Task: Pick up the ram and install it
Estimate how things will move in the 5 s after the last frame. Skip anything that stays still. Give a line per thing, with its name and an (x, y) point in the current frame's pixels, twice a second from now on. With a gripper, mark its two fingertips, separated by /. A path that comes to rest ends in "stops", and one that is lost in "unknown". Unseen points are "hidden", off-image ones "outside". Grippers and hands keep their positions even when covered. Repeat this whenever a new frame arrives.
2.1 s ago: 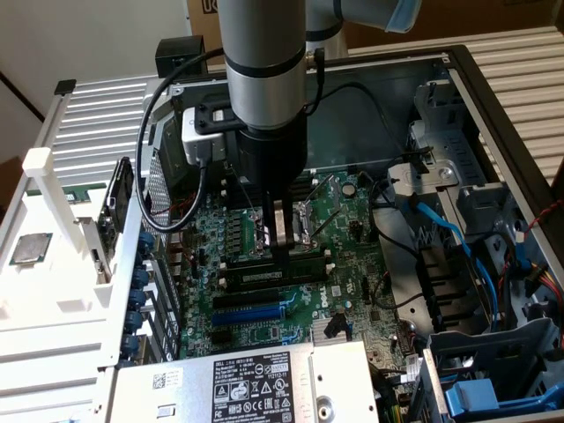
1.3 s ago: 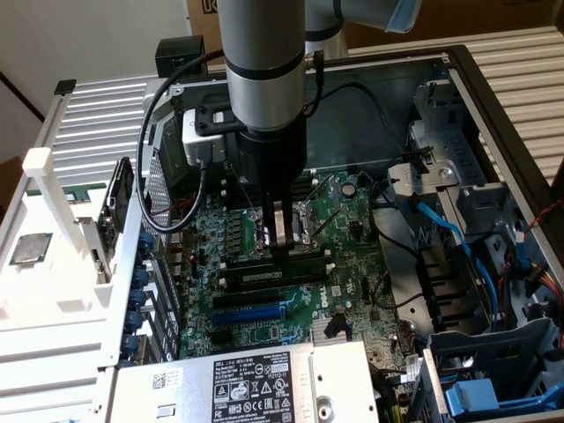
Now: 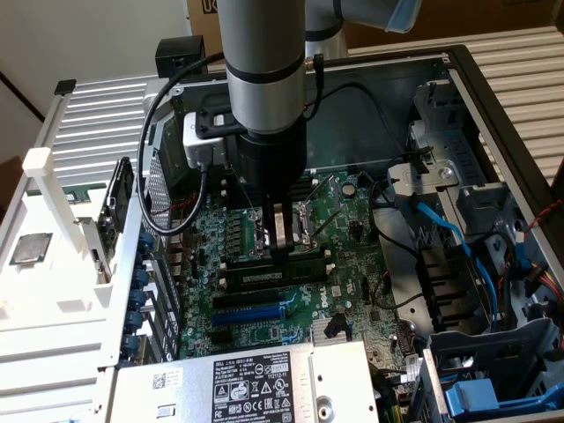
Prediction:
black robot gripper: (280, 265)/(279, 261) (280, 266)/(279, 262) (280, 266)/(279, 262) (280, 266)/(279, 262) (280, 267)/(279, 263) (280, 267)/(279, 263) (280, 262)/(279, 258) (279, 255)/(279, 250) stops

